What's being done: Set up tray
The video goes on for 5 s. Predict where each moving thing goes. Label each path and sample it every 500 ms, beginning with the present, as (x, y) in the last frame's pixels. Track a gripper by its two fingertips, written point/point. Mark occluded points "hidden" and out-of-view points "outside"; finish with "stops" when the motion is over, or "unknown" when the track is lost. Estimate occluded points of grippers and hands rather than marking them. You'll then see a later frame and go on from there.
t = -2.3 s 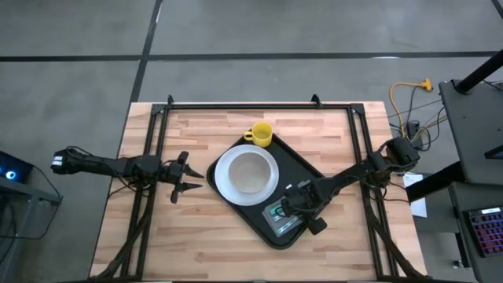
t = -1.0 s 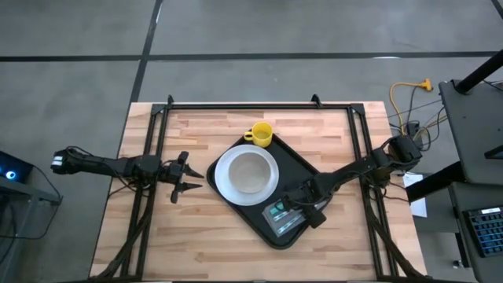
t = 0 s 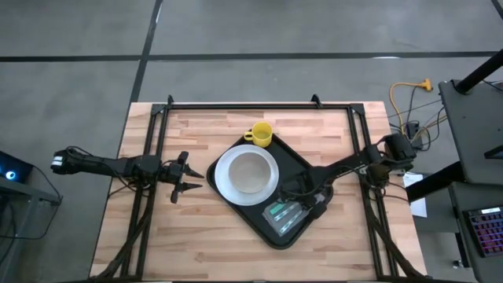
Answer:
robot's right gripper: (297, 198)/(301, 203) (296, 196)/(300, 200) (293, 195)/(298, 199) (279, 196)/(285, 196) (269, 194)/(271, 189) (259, 191)/(260, 184) (247, 189)/(246, 182) (246, 189)/(245, 181) (250, 188)/(249, 181) (256, 192)/(255, 184) (272, 186)/(270, 179)

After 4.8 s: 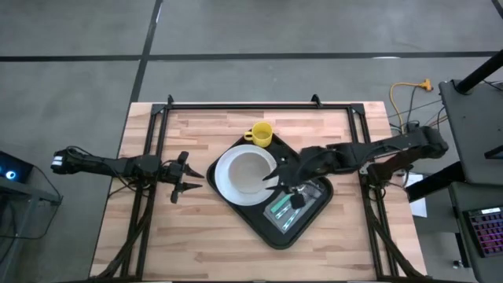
robot's right gripper: (266, 189)/(264, 182) (288, 181)/(286, 173) (301, 168)/(300, 161) (328, 170)/(327, 163) (357, 182)/(354, 175) (350, 180)/(347, 173) (337, 173)/(335, 167) (326, 169)/(325, 164) (321, 170)/(320, 165) (317, 163)/(317, 158) (315, 160)/(316, 156)

